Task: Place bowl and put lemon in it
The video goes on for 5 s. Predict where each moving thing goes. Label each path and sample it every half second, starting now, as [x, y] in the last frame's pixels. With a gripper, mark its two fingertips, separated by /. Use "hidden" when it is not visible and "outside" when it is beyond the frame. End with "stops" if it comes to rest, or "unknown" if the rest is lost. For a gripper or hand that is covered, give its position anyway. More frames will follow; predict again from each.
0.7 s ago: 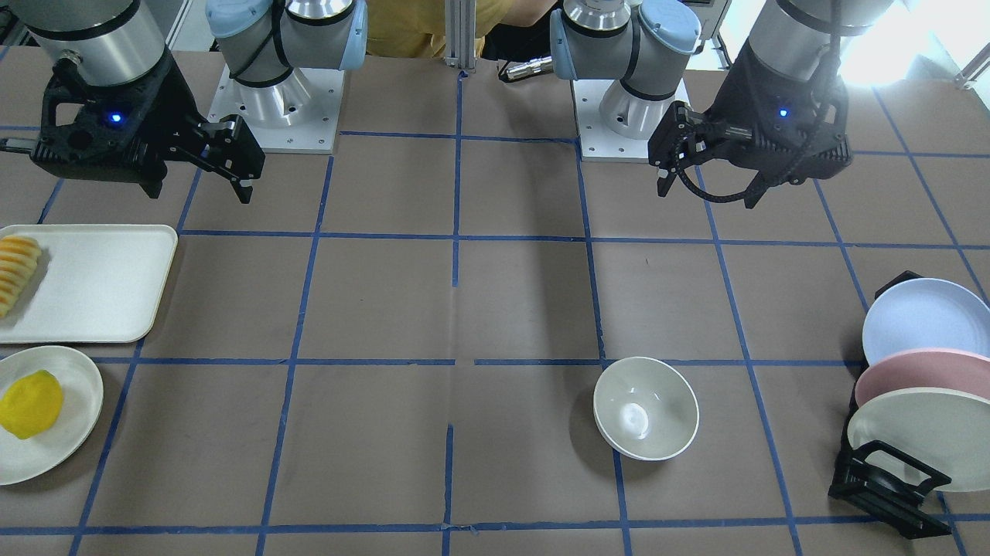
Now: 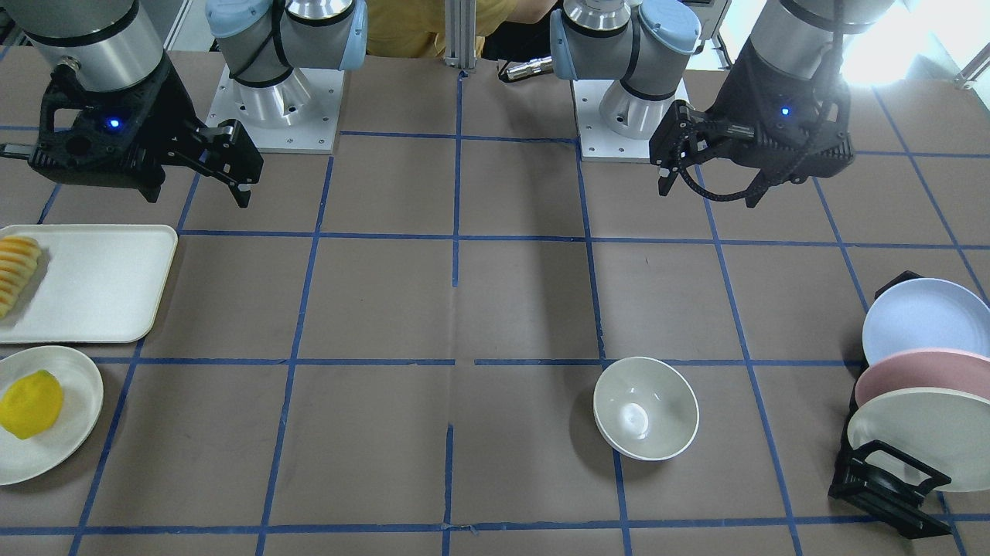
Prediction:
white bowl: [645, 408] [645, 408] [645, 408] [645, 408] [645, 408] [643, 408] [641, 409] [580, 389] [516, 368] [477, 356] [465, 354]
yellow lemon: [29, 403] [29, 403] [29, 403] [29, 403] [29, 403] [29, 405] [28, 408] [26, 396] [24, 385] [58, 374] [131, 366]
robot's left gripper: [742, 203]/[663, 192] [735, 228]/[659, 218] [730, 317]/[663, 310] [715, 392]/[656, 384] [713, 416]/[657, 407] [687, 421]/[661, 417] [679, 418]/[679, 418] [668, 405]/[668, 405] [585, 379]/[585, 379] [515, 366]/[515, 366] [502, 359]/[500, 359]
robot's right gripper: [241, 203]/[159, 198] [181, 229]/[101, 218] [97, 295]/[27, 277] [46, 352]/outside [42, 402]/outside [57, 406]/outside [60, 399]/outside [48, 397]/[5, 401] [39, 373]/outside [91, 359]/[43, 362] [211, 349]/[164, 350]

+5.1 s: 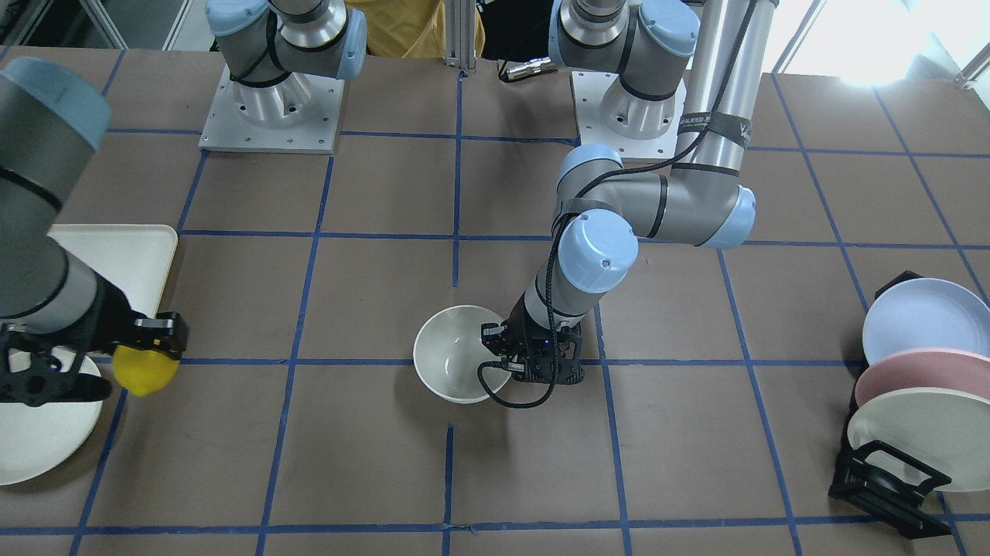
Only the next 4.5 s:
yellow lemon: [144, 365] [293, 348] [386, 359] [439, 367] [458, 369] stops
robot's left gripper: [502, 359]/[496, 359] [548, 362]/[500, 360] [679, 295]/[612, 287] [713, 222]/[640, 213] [710, 208]/[636, 197] [718, 191]/[644, 182] [717, 189]/[643, 180] [728, 186]/[652, 177] [741, 184]/[663, 176] [741, 183]/[663, 176]
robot's right gripper: [230, 347]/[183, 347] [331, 336]/[287, 333] [406, 335]/[364, 333] [467, 366]/[428, 364] [477, 359]/[440, 355] [476, 349]/[440, 345] [475, 350]/[438, 346] [482, 346]/[426, 339] [415, 337]/[353, 324] [273, 297]/[206, 276]

